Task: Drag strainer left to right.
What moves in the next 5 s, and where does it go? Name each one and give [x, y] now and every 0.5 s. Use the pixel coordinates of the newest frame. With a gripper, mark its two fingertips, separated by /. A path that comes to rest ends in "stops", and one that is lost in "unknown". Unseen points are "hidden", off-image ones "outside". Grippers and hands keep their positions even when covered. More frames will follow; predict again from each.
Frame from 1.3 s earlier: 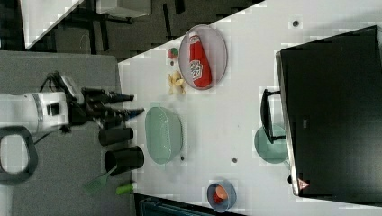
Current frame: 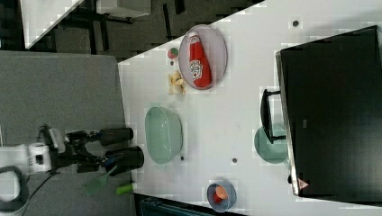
green oval strainer: [164, 135] [164, 135] [164, 135] [164, 135] [164, 135] [169, 133] [178, 129] [193, 127] [208, 125] [218, 124] [223, 125]
black robot gripper: [114, 134]/[123, 155] [130, 131]/[137, 152] [146, 129]/[150, 149] [162, 124]/[165, 148] [168, 120]/[171, 145] [173, 116]/[175, 142] [183, 114]/[184, 140] [200, 110]/[202, 138] [218, 107]/[220, 136] [221, 106]/[225, 134] [210, 107]/[218, 132]

